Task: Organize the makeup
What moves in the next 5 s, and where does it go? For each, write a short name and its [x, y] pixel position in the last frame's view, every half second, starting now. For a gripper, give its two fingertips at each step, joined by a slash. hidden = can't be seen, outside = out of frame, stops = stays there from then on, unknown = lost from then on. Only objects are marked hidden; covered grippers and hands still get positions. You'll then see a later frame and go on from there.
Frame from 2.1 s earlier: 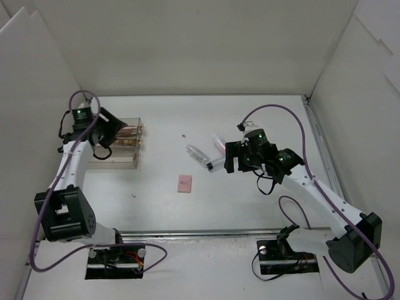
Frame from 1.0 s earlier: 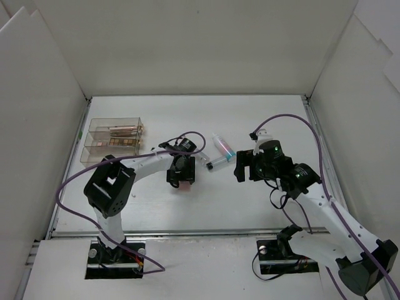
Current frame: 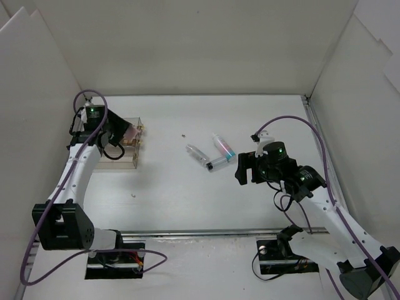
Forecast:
pink rectangular compact: [129, 131] [119, 128] [120, 134] [121, 140] hidden hidden hidden hidden hidden hidden [121, 142]
clear plastic bottle: [198, 154] [198, 154] [198, 154] [198, 154] [198, 154] [198, 154] [198, 154] [195, 153] [189, 149] [191, 150] [195, 148]
robot's left gripper: [126, 134]/[131, 126] [117, 131]/[120, 122] [119, 138]/[121, 130] [116, 141]/[118, 130] [115, 137]/[119, 124] [153, 143]/[165, 135] [152, 162]/[167, 154] [147, 168]/[161, 158] [156, 158]/[167, 148] [171, 149]/[178, 139] [181, 150]/[185, 140]
robot's right gripper: [236, 175]/[254, 171] [237, 174]/[255, 170] [236, 171]/[254, 167] [236, 171]/[254, 168] [236, 170]/[254, 166] [219, 158]/[233, 154] [200, 162]/[212, 154] [200, 163]/[205, 159] [192, 157]/[197, 151] [194, 157]/[200, 152] [197, 153]/[203, 148]

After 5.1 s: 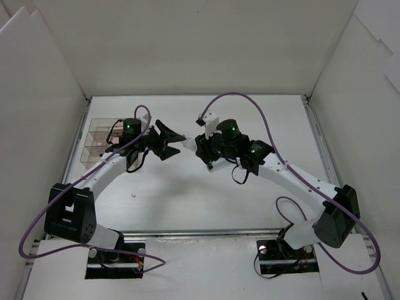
clear plastic bottle: [196, 148] [196, 147] [196, 147] [196, 146] [196, 146] [195, 146] [194, 147] [194, 146] [183, 142] [136, 133] [123, 147]
robot's left gripper: [181, 149]/[185, 139] [187, 144]/[189, 135] [189, 143]/[190, 137] [188, 140]/[190, 134] [189, 140]/[191, 135] [189, 139]/[192, 131] [192, 138]/[195, 133] [193, 136]/[194, 133] [186, 135]/[187, 132] [126, 114]/[130, 113] [117, 133]/[121, 132]
robot's right gripper: [197, 153]/[203, 148] [196, 153]/[202, 148] [197, 153]/[203, 148] [198, 153]/[204, 148] [198, 154]/[205, 149] [198, 155]/[204, 150] [198, 156]/[204, 151] [198, 157]/[204, 152] [194, 157]/[211, 146] [213, 153]/[233, 143] [224, 159]/[244, 150]

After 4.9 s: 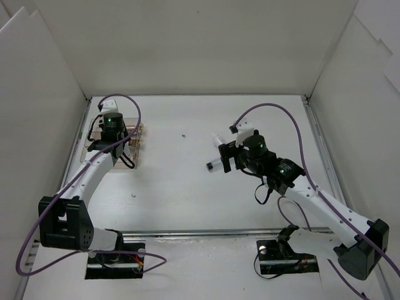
pink and teal bottle: [223, 146] [223, 146] [223, 146] [223, 146] [223, 146] [223, 146] [223, 146] [225, 143] [227, 132] [226, 132] [223, 134]
robot's left gripper: [117, 134]/[121, 132] [118, 133]/[121, 132] [122, 137]/[126, 135] [119, 138]/[127, 135] [114, 138]/[128, 132] [133, 121]/[153, 114] [147, 139]/[167, 134] [149, 140]/[168, 136] [166, 132]/[182, 128] [197, 127]/[210, 123] [215, 133]/[227, 128]
robot's right gripper: [222, 158]/[242, 149] [229, 160]/[249, 152] [232, 162]/[252, 154] [232, 162]/[253, 154] [233, 161]/[253, 154] [225, 153]/[241, 147] [223, 152]/[238, 146] [224, 149]/[229, 147] [229, 136]/[235, 133] [222, 143]/[229, 139] [217, 139]/[224, 136]

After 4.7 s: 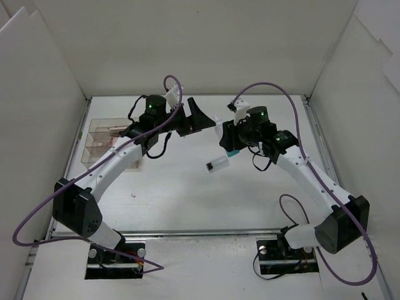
pink and teal bottle: [226, 136] [222, 133] [223, 132] [189, 127] [127, 126] [111, 143] hidden hidden hidden hidden hidden
robot's left gripper: [203, 128]/[215, 124] [217, 132]/[226, 128] [222, 129]/[227, 126] [194, 124]/[200, 123] [112, 120]/[122, 118] [101, 138]/[110, 135] [105, 137]/[113, 134] [108, 141]/[116, 139] [108, 141]/[115, 138] [105, 144]/[113, 140] [104, 147]/[114, 143]
robot's right gripper: [221, 143]/[228, 140] [217, 139]/[224, 136] [216, 139]/[225, 135] [222, 137]/[242, 129] [233, 149]/[253, 142] [234, 152]/[254, 145] stops

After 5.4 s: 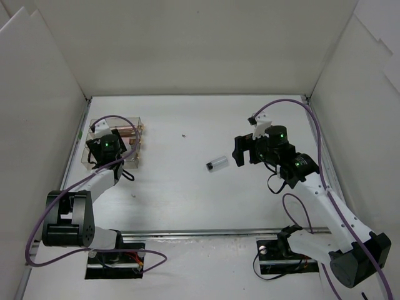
small clear bottle with black cap: [217, 164] [217, 164] [217, 164] [217, 164] [215, 164] [213, 157] stops
robot's left gripper: [102, 148]/[115, 142] [96, 146]/[111, 137] [106, 130]/[122, 120] [129, 141]/[146, 134] [131, 145]/[147, 139] [147, 146]/[162, 142] [183, 141]/[190, 141] [203, 150]/[208, 151] [203, 151]/[209, 152] [201, 153]/[209, 154] [205, 154]/[211, 156]
robot's right gripper: [233, 154]/[253, 147] [231, 154]/[249, 146] [225, 156]/[235, 141] [226, 168]/[229, 153] [222, 170]/[223, 162] [220, 166]/[221, 161] [216, 166]/[219, 160] stops

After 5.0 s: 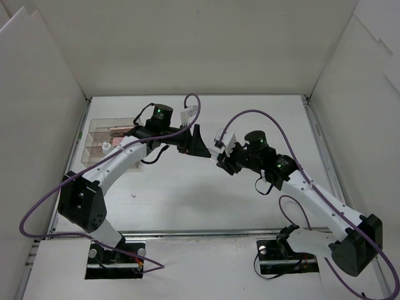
small clear bottle with black cap: [213, 155] [212, 155] [212, 154] [191, 141] [117, 117] [93, 132] [91, 150] [91, 153] [93, 156] stops
robot's left gripper: [206, 154]/[211, 156] [209, 156]/[213, 157] [210, 156]/[213, 157] [192, 145]/[195, 145] [117, 118]/[123, 117] [88, 138]/[95, 135] [89, 153]/[95, 151] [90, 155]/[96, 153] [93, 159]/[99, 157] [90, 159]/[101, 155] [69, 134]/[86, 125]
robot's right gripper: [217, 164]/[220, 157] [216, 163]/[219, 157] [215, 163]/[218, 156] [215, 162]/[225, 146] [221, 162]/[236, 149] [226, 164]/[242, 153] [227, 163]/[244, 152] [227, 164]/[243, 153] [226, 165]/[243, 154] [227, 164]/[244, 153] [232, 161]/[252, 150]

